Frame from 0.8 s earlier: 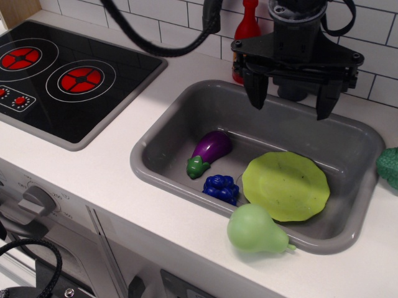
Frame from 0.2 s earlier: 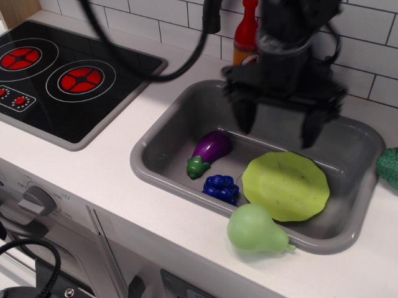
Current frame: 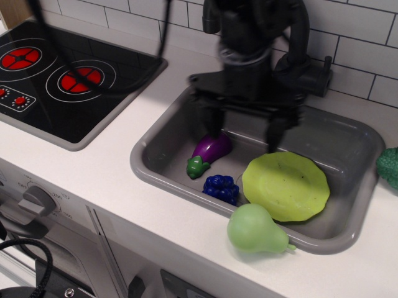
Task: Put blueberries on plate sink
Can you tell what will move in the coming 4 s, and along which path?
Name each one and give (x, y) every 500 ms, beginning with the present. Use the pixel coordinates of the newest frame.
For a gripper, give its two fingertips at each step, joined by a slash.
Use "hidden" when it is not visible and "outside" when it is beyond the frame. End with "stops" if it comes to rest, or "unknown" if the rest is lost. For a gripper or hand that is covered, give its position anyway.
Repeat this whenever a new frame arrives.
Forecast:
blue toy blueberry cluster: (221, 190) (221, 190) (221, 190) (221, 190) (220, 189) (237, 180) (266, 172) (289, 168) (288, 173)
black robot gripper: (215, 137)/(272, 153) (198, 160)/(250, 177) (193, 174)/(243, 190) (190, 185)/(240, 201) (197, 190)/(236, 203) (218, 181)/(255, 191) (249, 172)/(286, 180) (273, 167)/(310, 174) (267, 171)/(313, 181)

